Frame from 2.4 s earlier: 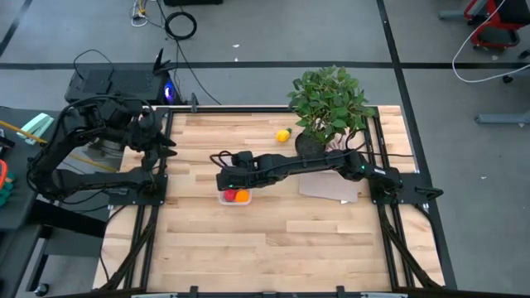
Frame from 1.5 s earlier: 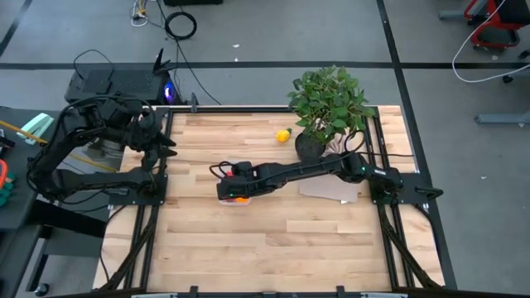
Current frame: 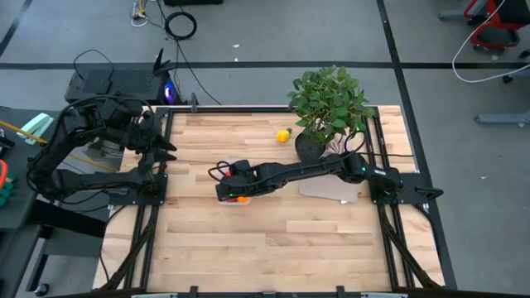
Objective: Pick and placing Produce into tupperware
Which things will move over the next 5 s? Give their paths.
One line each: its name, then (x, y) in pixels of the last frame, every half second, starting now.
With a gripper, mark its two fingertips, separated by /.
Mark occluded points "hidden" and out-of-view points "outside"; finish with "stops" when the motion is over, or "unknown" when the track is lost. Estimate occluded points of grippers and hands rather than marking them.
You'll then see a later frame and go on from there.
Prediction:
robot's left gripper: (176, 150)/(176, 159) (176, 150)/(176, 159) (177, 149)/(177, 158) (178, 148)/(178, 157) (192, 131)/(193, 140) (193, 128)/(195, 136) (216, 102)/(220, 110) (239, 116)/(243, 123) (251, 106)/(257, 118) (258, 121)/(264, 135) (260, 119)/(265, 131)
robot's right gripper: (229, 188)/(240, 186) (248, 210)/(257, 207) (294, 251)/(302, 249) (313, 264)/(319, 262) (315, 265)/(318, 264) (313, 267)/(316, 266) (306, 267)/(309, 266) (310, 270)/(312, 269) stops

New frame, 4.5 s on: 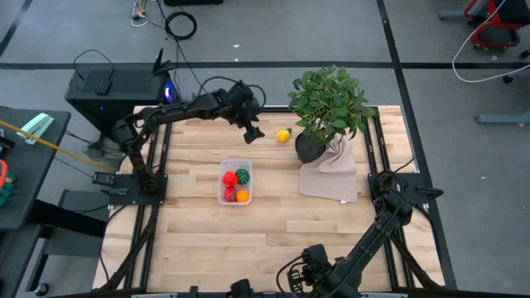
robot's left gripper: (258, 121)/(264, 135) (260, 119)/(265, 131) (252, 123)/(258, 135) (260, 124)/(266, 136) (267, 128)/(273, 141) (268, 125)/(275, 138) (274, 118)/(281, 131) (278, 118)/(285, 130) (283, 120)/(290, 131) (278, 127)/(284, 139) (279, 128)/(283, 140)
robot's right gripper: (308, 270)/(311, 269) (308, 271)/(311, 270) (305, 267)/(308, 267) (302, 268)/(305, 267) stops

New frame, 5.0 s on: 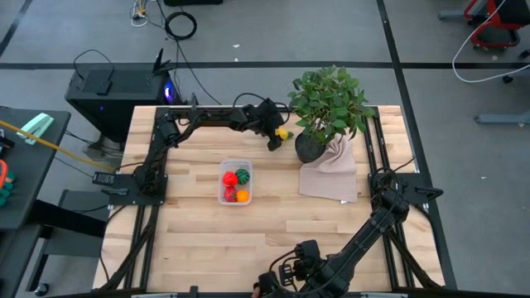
yellow toy pineapple: (283, 134) (283, 134) (283, 135) (284, 129) (279, 125) (271, 121) (253, 121) (231, 131) (227, 144) (226, 152) (227, 164)
robot's left gripper: (279, 128)/(283, 140) (279, 129)/(281, 140) (279, 129)/(281, 140) (279, 127)/(281, 134) (276, 122)/(278, 130) (266, 118)/(267, 125) (247, 117)/(248, 125) (223, 126)/(225, 135) (219, 141)/(219, 151) (218, 144)/(219, 154) (218, 155)/(218, 166)
robot's right gripper: (298, 265)/(301, 265) (297, 264)/(300, 263) (297, 264)/(300, 263) (297, 264)/(300, 263) (297, 264)/(300, 263) (296, 262)/(299, 262) (295, 261)/(298, 260) (294, 261)/(297, 260) (272, 247)/(275, 245) (262, 218)/(263, 218) (257, 212)/(257, 211)

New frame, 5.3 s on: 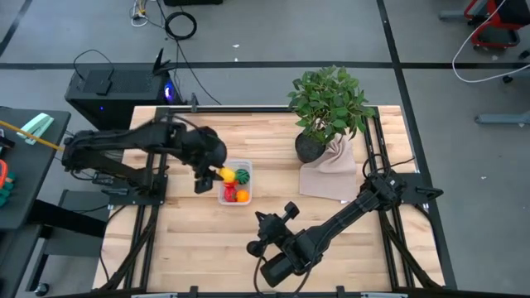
yellow toy pineapple: (229, 175) (234, 175) (235, 175) (236, 174) (237, 174) (237, 179) (243, 184) stops
robot's left gripper: (222, 168)/(222, 178) (228, 171)/(228, 180) (231, 168)/(232, 178) (231, 168)/(232, 178) (231, 168)/(232, 178) (232, 169)/(232, 183) (251, 163)/(250, 177) (246, 139)/(246, 144) (222, 142)/(222, 142) (196, 143)/(196, 143) (192, 150)/(192, 150)

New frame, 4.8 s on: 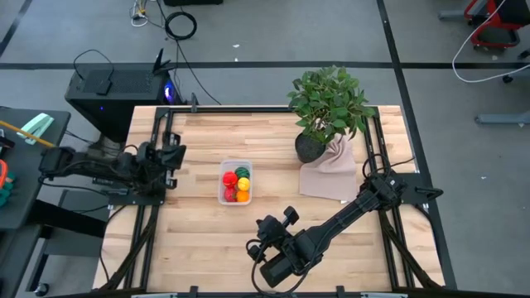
robot's left gripper: (187, 147)/(187, 147) (193, 151)/(193, 151) (161, 145)/(161, 146) (154, 145)/(154, 145) (195, 166)/(195, 166) (200, 164)/(200, 164) (205, 174)/(205, 174) stops
robot's right gripper: (258, 221)/(258, 221) (269, 223)/(269, 222) (283, 230)/(283, 230) (285, 222)/(285, 222) (285, 222)/(285, 222) (284, 219)/(284, 219) (283, 216)/(283, 216) (285, 217)/(285, 217) (263, 224)/(263, 224) (209, 203)/(209, 203) (199, 180)/(199, 180)

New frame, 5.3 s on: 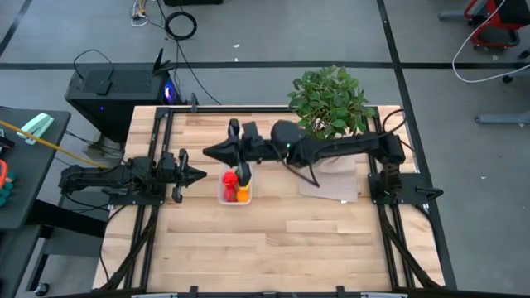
robot's right gripper: (202, 152)/(202, 152) (240, 151)/(240, 151) (307, 161)/(307, 161) (334, 176)/(334, 176) (338, 175)/(338, 175) (332, 181)/(332, 181) (329, 178)/(329, 178) (325, 176)/(325, 176) (324, 176)/(324, 176) (328, 167)/(328, 167) (331, 162)/(331, 162)

